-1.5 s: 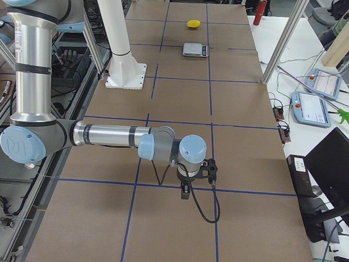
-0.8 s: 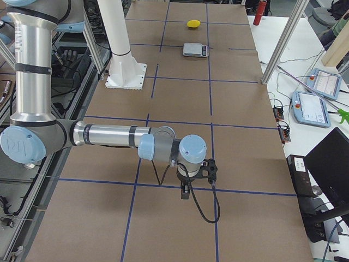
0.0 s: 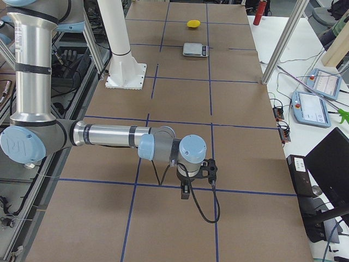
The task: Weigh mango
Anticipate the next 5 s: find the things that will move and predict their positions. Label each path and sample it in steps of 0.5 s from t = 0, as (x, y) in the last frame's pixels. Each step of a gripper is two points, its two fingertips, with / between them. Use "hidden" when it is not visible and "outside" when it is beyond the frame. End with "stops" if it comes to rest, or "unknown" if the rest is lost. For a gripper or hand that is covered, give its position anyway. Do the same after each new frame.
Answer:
yellow mango: (194, 24) (194, 24) (194, 24) (194, 24) (194, 24) (194, 24) (194, 24) (194, 24) (196, 26) (198, 33) (196, 40)
robot's left gripper: outside (197, 2)/(198, 6) (197, 10)/(197, 14) (195, 18)/(196, 22) (194, 21)/(195, 25) (194, 22)/(195, 26) (192, 25)/(193, 29) (192, 28)/(192, 30) (195, 27)/(195, 30) (197, 37)/(197, 40) (195, 43)/(195, 46)

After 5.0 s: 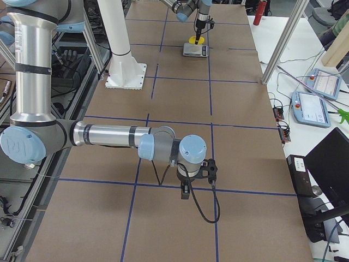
robot's left gripper: (195, 43)/(195, 46) (193, 46)/(192, 49) (193, 46)/(192, 49) (193, 47)/(192, 50) (194, 44)/(193, 48) (199, 30)/(198, 34) (199, 10)/(198, 15) outside/(197, 2) stops

